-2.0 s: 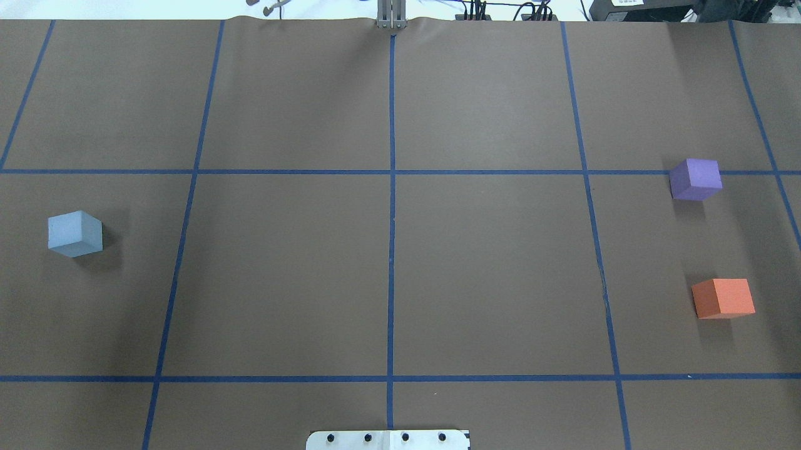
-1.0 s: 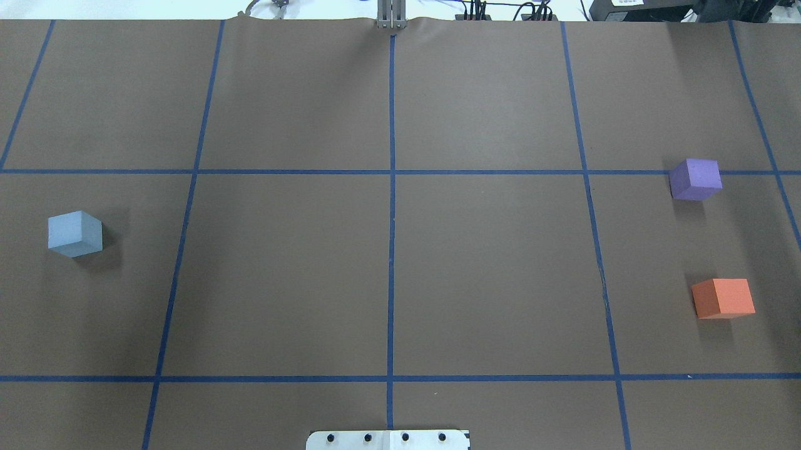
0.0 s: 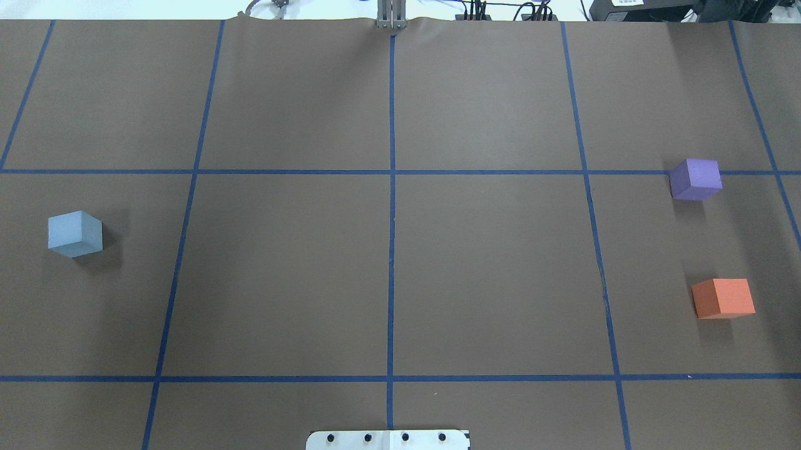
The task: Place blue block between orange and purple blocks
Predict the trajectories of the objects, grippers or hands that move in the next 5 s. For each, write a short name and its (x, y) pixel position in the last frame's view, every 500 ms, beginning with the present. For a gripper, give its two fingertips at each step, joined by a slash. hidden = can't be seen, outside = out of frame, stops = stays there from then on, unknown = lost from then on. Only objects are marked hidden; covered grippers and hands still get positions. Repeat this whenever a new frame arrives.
light blue block: (75, 234) (75, 234) (75, 234) (75, 234) (75, 234) (75, 235) (82, 232) (115, 217) (200, 195) (325, 216) (384, 222)
robot's left gripper: outside outside/(16, 186) (12, 215)/(66, 211) (29, 222)/(80, 219) (36, 229)/(86, 226) (42, 242)/(91, 240) (59, 242)/(93, 241) (88, 228)/(117, 227) (188, 200)/(219, 197) (308, 220)/(339, 216) (374, 228)/(402, 225)

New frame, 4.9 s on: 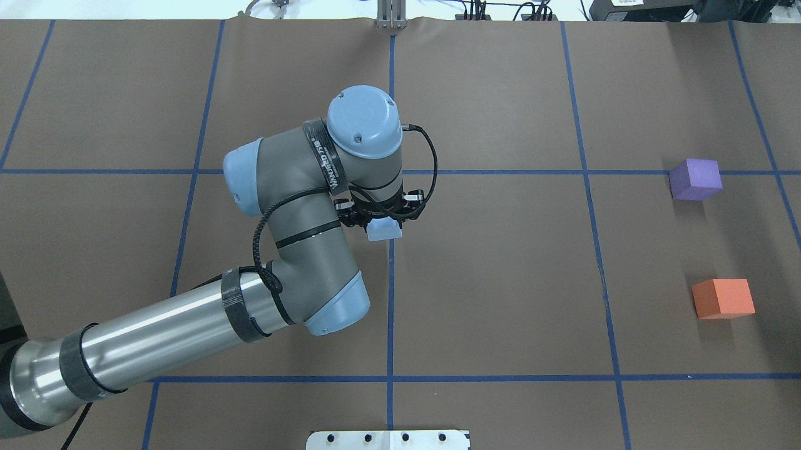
light blue block: (383, 221) (392, 226) (393, 228) (393, 229) (393, 229) (393, 229) (393, 229) (393, 229) (393, 229) (396, 229) (436, 219)
robot's left gripper: (368, 226)/(397, 223) (379, 233)/(406, 230) (372, 231)/(414, 227) (370, 213)/(418, 207) (290, 179)/(342, 177) (164, 159)/(218, 161) (77, 155)/(136, 156) (58, 156)/(117, 162) (42, 149)/(100, 159) (36, 150)/(95, 159) outside/(49, 148)
robot's right gripper: outside (800, 87)/outside (727, 47)/(783, 67) (621, 63)/(683, 85) (491, 127)/(554, 138) (400, 168)/(457, 175) (366, 204)/(416, 204) (370, 222)/(418, 216) (372, 228)/(417, 221) (375, 226)/(411, 222) (395, 223)/(425, 220)

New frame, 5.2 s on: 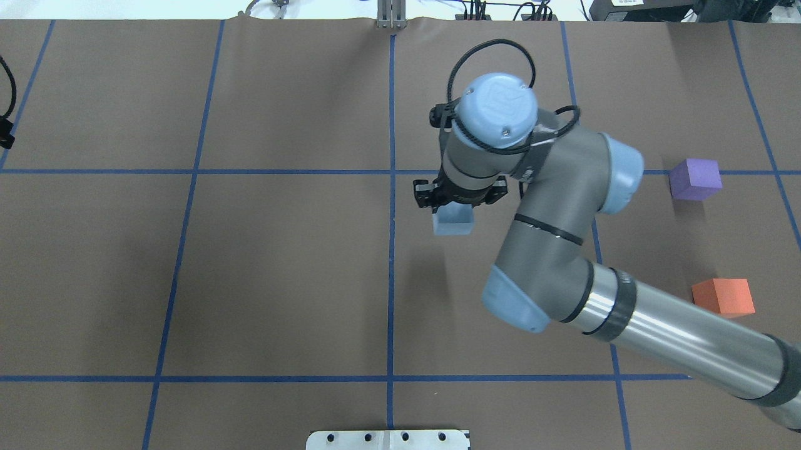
light blue block: (453, 215) (583, 169) (686, 186) (718, 215) (714, 222) (706, 226) (707, 231) stops
robot's left gripper: outside/(10, 144) outside outside outside outside outside outside outside outside outside outside
robot's right gripper: (432, 208)/(462, 206) (564, 159)/(595, 157) (663, 181)/(693, 178) (697, 211)/(728, 210) (698, 218)/(728, 218) (685, 221)/(714, 220) (687, 226)/(715, 225) (686, 226)/(723, 225) (686, 224)/(734, 222) (742, 178)/(794, 174) outside

